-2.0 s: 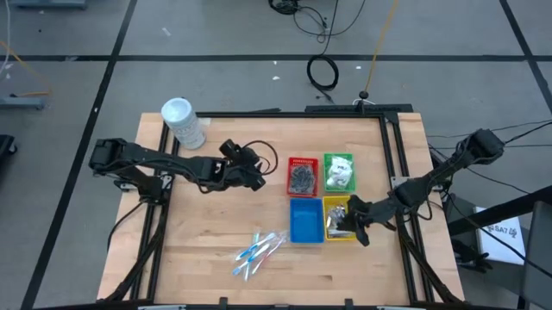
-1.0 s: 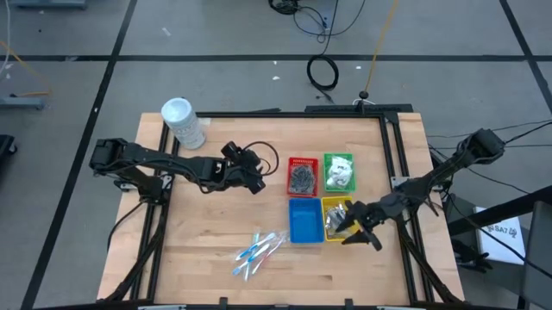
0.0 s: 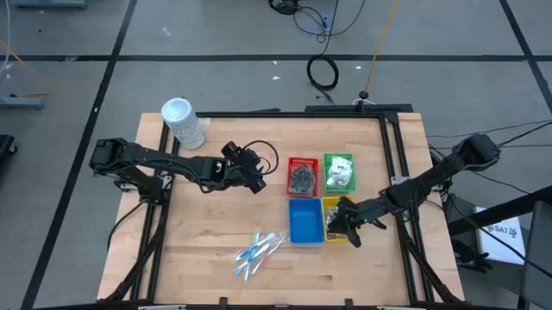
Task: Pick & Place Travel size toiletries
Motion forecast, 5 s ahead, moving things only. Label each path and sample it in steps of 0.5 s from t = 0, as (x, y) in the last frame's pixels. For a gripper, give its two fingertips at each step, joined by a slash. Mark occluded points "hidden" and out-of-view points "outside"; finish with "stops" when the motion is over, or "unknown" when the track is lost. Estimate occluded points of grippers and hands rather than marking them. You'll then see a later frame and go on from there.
wrapped blue toothbrush: (256, 246) (256, 246) (256, 246) (255, 245) (250, 239) (231, 214) (230, 212) (231, 208) (239, 194) (254, 185) (295, 198)
wrapped blue toothbrush: (252, 258) (252, 258) (252, 258) (250, 255) (247, 247) (235, 225) (235, 225) (234, 224) stops
wrapped light blue toothbrush: (252, 256) (252, 256) (252, 256) (250, 252) (245, 244) (231, 222) (231, 223) (230, 222) stops
robot's left gripper: (253, 152)/(263, 166) (254, 158)/(264, 171) (251, 213)/(257, 228) (259, 227)/(263, 243) (238, 206)/(244, 221) (215, 186)/(225, 198) (216, 198)/(228, 208) (225, 200)/(235, 207) (233, 196)/(233, 196) (263, 174)/(264, 174) (309, 198)/(309, 199)
robot's right gripper: (328, 232)/(327, 228) (328, 211)/(328, 210) (334, 192)/(334, 192) (333, 185)/(333, 185) (333, 186)/(333, 185) (333, 186)/(333, 186) (333, 186)/(333, 186) (333, 186)/(333, 186) (333, 183)/(333, 183) stops

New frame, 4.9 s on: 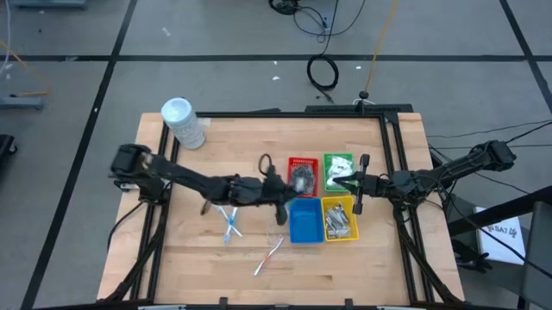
wrapped blue toothbrush: (292, 195) (305, 213) (303, 212) (301, 211) (312, 223) (317, 229) stops
wrapped blue toothbrush: (232, 221) (232, 221) (232, 221) (232, 221) (232, 221) (232, 221) (232, 221) (232, 221) (232, 221) (236, 220) (261, 211)
robot's left gripper: (301, 190)/(301, 190) (315, 207)/(315, 208) (312, 207)/(312, 209) (310, 202)/(312, 210) (310, 212)/(311, 227) (307, 210)/(309, 223) (248, 207)/(257, 218) (229, 210)/(242, 218) (228, 212)/(239, 218) (239, 209)/(241, 211) (264, 206)/(265, 206)

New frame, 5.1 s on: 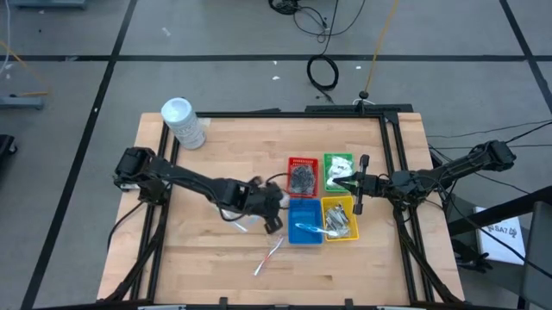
wrapped blue toothbrush: (267, 209) (298, 208) (310, 212) (314, 214) stops
wrapped light blue toothbrush: (229, 217) (229, 217) (229, 217) (229, 217) (229, 217) (229, 217) (234, 215) (244, 210) (249, 206) (261, 205) (278, 205)
robot's left gripper: (276, 204)/(276, 205) (311, 211)/(311, 211) (320, 217)/(320, 219) (319, 205)/(318, 215) (290, 198)/(291, 209) (222, 213)/(229, 216) (202, 210)/(208, 211) (252, 186)/(257, 189) (252, 204)/(256, 207) (247, 203)/(251, 206) (259, 196)/(259, 197)

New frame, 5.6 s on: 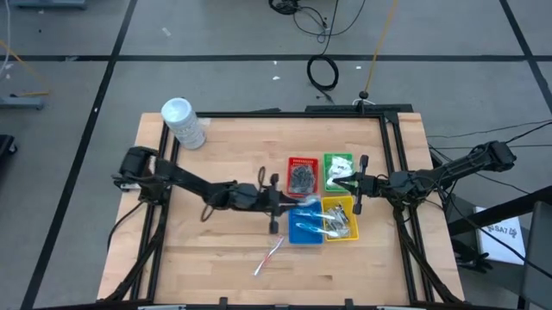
wrapped light blue toothbrush: (299, 205) (321, 214) (320, 214) (315, 215) (309, 216) stops
wrapped red toothbrush: (269, 256) (269, 256) (269, 256) (269, 256) (269, 256) (269, 256) (269, 256) (267, 254) (267, 254) (267, 253) (236, 233)
robot's left gripper: (300, 205)/(300, 206) (318, 218)/(317, 220) (316, 210)/(316, 218) (316, 202)/(316, 218) (281, 204)/(284, 219) (274, 248)/(276, 262) (261, 244)/(269, 255) (245, 239)/(250, 247) (278, 238)/(280, 241) (274, 252)/(274, 252) (233, 228)/(233, 228)

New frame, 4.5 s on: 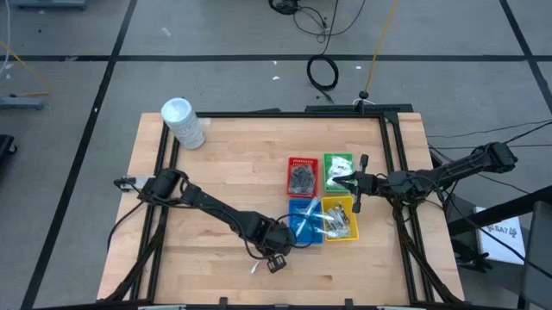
wrapped red toothbrush: (267, 253) (236, 233) (233, 230) (229, 226) (241, 212) (257, 194) (258, 191) (262, 191) (263, 190) (264, 189) (277, 189)
robot's left gripper: (274, 252)/(274, 252) (233, 228)/(233, 228) (217, 228)/(218, 230) (212, 219)/(221, 225) (230, 197)/(233, 203) (246, 186)/(248, 190) (249, 196)/(254, 202) (249, 195)/(255, 203) (248, 197)/(253, 202) (250, 198)/(251, 199) (264, 193)/(264, 193)

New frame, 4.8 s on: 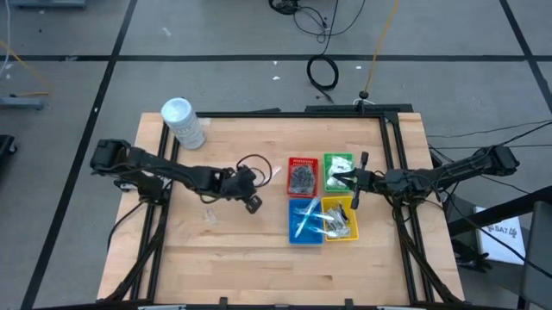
wrapped red toothbrush: (265, 182) (295, 200) (313, 212) (309, 211) (305, 212) (304, 215) stops
robot's left gripper: (255, 192)/(255, 192) (287, 207)/(287, 207) (306, 225)/(307, 225) (300, 218)/(300, 218) (297, 218)/(303, 225) (300, 209)/(304, 224) (245, 171)/(251, 190) (222, 163)/(225, 179) (214, 161)/(217, 176) stops
robot's right gripper: (333, 175)/(333, 175) (333, 174)/(333, 174) (333, 174)/(333, 174) (333, 174)/(333, 174) (333, 174)/(333, 174) (333, 174)/(333, 174) (342, 174)/(342, 174) (349, 172)/(349, 172) (350, 172)/(350, 172) (354, 172)/(354, 172) (356, 176)/(356, 176)

